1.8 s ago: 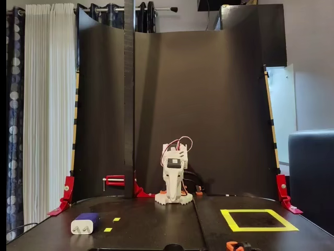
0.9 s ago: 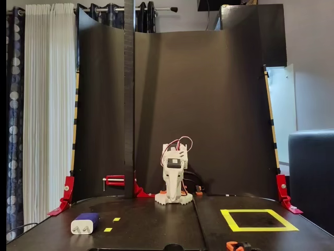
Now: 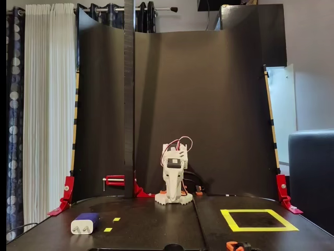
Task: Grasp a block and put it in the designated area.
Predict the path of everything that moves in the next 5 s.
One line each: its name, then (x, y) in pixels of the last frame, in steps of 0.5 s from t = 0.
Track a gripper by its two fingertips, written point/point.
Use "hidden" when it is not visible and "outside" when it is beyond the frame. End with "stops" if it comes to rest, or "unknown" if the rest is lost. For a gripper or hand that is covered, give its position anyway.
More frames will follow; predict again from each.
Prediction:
gripper: (174, 203)/(174, 203) (174, 203)/(174, 203) (174, 203)/(174, 203) (174, 203)/(174, 203) (172, 201)/(172, 201) (159, 171)/(159, 171) (142, 174)/(142, 174) (122, 188)/(122, 188) (98, 194)/(98, 194) (80, 204)/(80, 204) (74, 210)/(91, 213)

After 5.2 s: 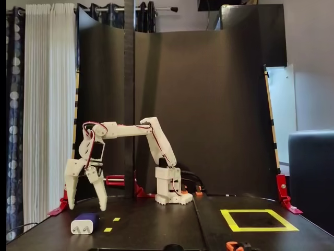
blue and white charger block: (85, 223) (85, 223) (84, 223) (83, 223) (82, 223) (83, 223) (96, 219) (116, 214) (136, 208) (168, 204) (208, 201)
gripper: (73, 208)/(101, 213) (74, 212)/(107, 218) (74, 224)/(107, 228) (74, 226)/(107, 231) (72, 229)/(92, 232) (72, 229)/(92, 232) (82, 211)/(103, 214) (92, 204)/(113, 206) (118, 211)/(140, 213) (171, 214)/(194, 214) (210, 212)/(232, 212)

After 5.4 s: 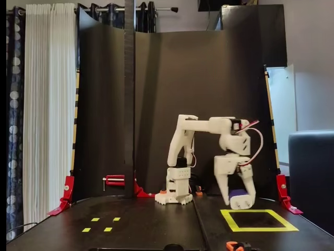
blue and white charger block: (240, 199) (245, 200) (249, 200) (251, 208) (250, 213) stops
gripper: (229, 207)/(250, 207) (235, 202)/(254, 203) (239, 204)/(257, 204) (240, 212)/(258, 212) (239, 220)/(256, 221) (238, 221)/(256, 222) (238, 219)/(268, 221) (238, 210)/(268, 211) (236, 193)/(266, 192) (236, 194)/(244, 194) (234, 186)/(234, 186)

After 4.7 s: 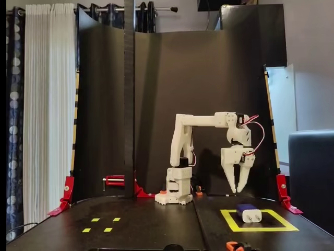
gripper: (236, 193)/(236, 192) (225, 180)/(225, 180) (197, 167)/(197, 167) (186, 149)/(186, 149) (179, 137)/(179, 137) (177, 155)/(177, 155) (176, 169)/(176, 168) (177, 192)/(177, 191) (175, 202)/(175, 202) stops

